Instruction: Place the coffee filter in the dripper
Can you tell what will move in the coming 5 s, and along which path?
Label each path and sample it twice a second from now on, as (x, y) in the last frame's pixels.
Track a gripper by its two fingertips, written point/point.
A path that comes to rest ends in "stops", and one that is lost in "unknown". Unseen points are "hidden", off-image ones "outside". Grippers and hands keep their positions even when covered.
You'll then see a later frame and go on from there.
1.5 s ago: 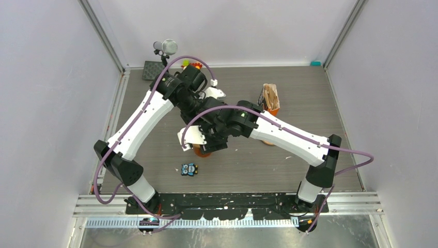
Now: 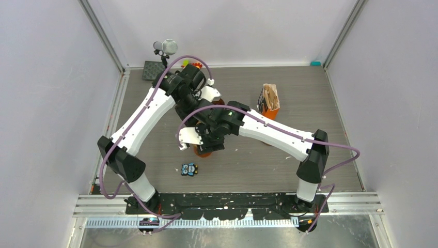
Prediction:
robot's left gripper: (188, 119)/(193, 127) (189, 121)/(195, 129) (189, 125)/(194, 132) (189, 122)/(195, 130) (188, 120)/(195, 128) (185, 112)/(195, 122) (183, 116)/(197, 125) (180, 120)/(195, 127) (181, 127)/(197, 131) (182, 128)/(197, 132) (183, 131)/(197, 135)
robot's right gripper: (211, 149)/(207, 137) (210, 150)/(206, 137) (210, 149)/(206, 137) (209, 147)/(206, 134) (208, 145)/(206, 130) (211, 133)/(214, 117) (213, 113)/(223, 101) (209, 114)/(220, 105) (208, 123)/(218, 115) (207, 126)/(216, 118) (206, 127)/(216, 120)

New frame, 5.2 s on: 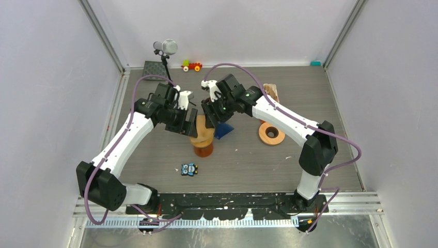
robot's left gripper: (183, 132)/(197, 135) (183, 131)/(197, 135) (182, 129)/(198, 134) (182, 126)/(198, 131) (180, 129)/(196, 134) (181, 129)/(197, 135) (180, 126)/(197, 133) stops

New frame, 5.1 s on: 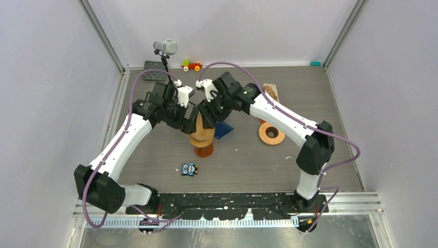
dark brown glass cup: hidden (214, 108) (214, 108) (214, 108) (213, 107) (213, 107) (213, 106) (223, 102) (234, 103) (241, 132) (241, 145)
robot's left gripper: (178, 122)/(196, 130) (178, 117)/(195, 126) (175, 111)/(193, 121) (175, 108)/(193, 118) (176, 108)/(194, 118) (176, 108)/(194, 119) (176, 108)/(194, 119) (176, 108)/(194, 119) (176, 108)/(194, 118) (179, 102)/(196, 113) (179, 99)/(197, 110)
robot's right gripper: (204, 128)/(213, 119) (207, 122)/(216, 113) (224, 98)/(233, 93) (221, 100)/(230, 98) (219, 103)/(226, 102) (221, 102)/(223, 102) (222, 100)/(223, 100) (232, 92)/(233, 92) (244, 95)/(244, 95) (251, 126)/(251, 126) (250, 137)/(251, 137)

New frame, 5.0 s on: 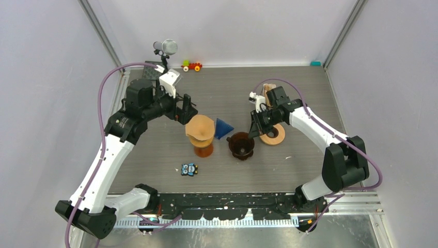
dark brown glass cup: (241, 145) (247, 148) stops
wooden ring holder: (272, 133) (272, 133) (272, 133) (272, 133) (272, 133) (272, 133) (272, 133) (274, 133) (272, 132) (267, 128) (257, 136)
robot's right gripper: (250, 137)/(250, 136) (254, 139)/(254, 139) (259, 136)/(267, 132) (278, 124)/(291, 122) (276, 129)/(289, 128) (277, 129)/(287, 129) (277, 130)/(289, 129) (276, 135)/(286, 135) (282, 134)/(290, 134) (276, 125)/(284, 122) (258, 137)/(264, 132)

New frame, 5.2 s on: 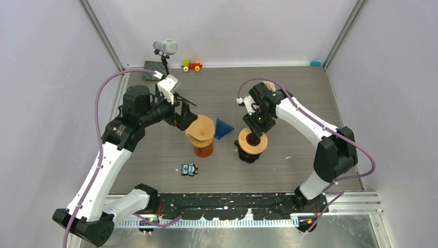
blue cone dripper: (223, 129) (223, 129) (223, 129) (223, 129) (223, 129) (223, 129) (223, 129) (223, 129) (235, 125) (248, 121) hidden
robot's left gripper: (180, 103)/(197, 115) (180, 103)/(197, 115) (180, 103)/(197, 115) (180, 103)/(197, 115) (180, 103)/(197, 115) (180, 103)/(197, 115) (179, 102)/(196, 115) (179, 101)/(196, 114) (179, 100)/(196, 114) (179, 96)/(197, 108) (186, 95)/(203, 104)
robot's right gripper: (256, 138)/(263, 133) (256, 140)/(262, 135) (255, 141)/(261, 136) (255, 142)/(261, 137) (253, 143)/(262, 135) (243, 125)/(253, 116) (226, 126)/(233, 117) (223, 130)/(227, 125) (225, 126)/(225, 126) (251, 116)/(251, 116) (259, 134)/(259, 134)

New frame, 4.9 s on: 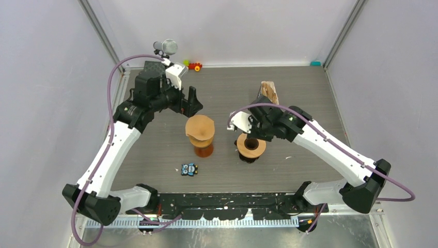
robot's left gripper: (185, 96)/(202, 105) (187, 95)/(204, 104) (189, 95)/(205, 104) (195, 94)/(210, 103) (210, 97)/(224, 106) (220, 101)/(233, 111) (234, 117)/(247, 126) (236, 127)/(249, 133) (238, 134)/(249, 139) (240, 137)/(249, 141) (242, 138)/(248, 140)
robot's right gripper: (259, 133)/(259, 133) (259, 138)/(259, 138) (257, 143)/(257, 143) (256, 145)/(256, 145) (256, 155)/(255, 142) (262, 140)/(269, 127) (268, 131)/(280, 125) (262, 132)/(270, 130) (262, 133)/(266, 132) (262, 135)/(264, 135) (262, 137)/(263, 136)

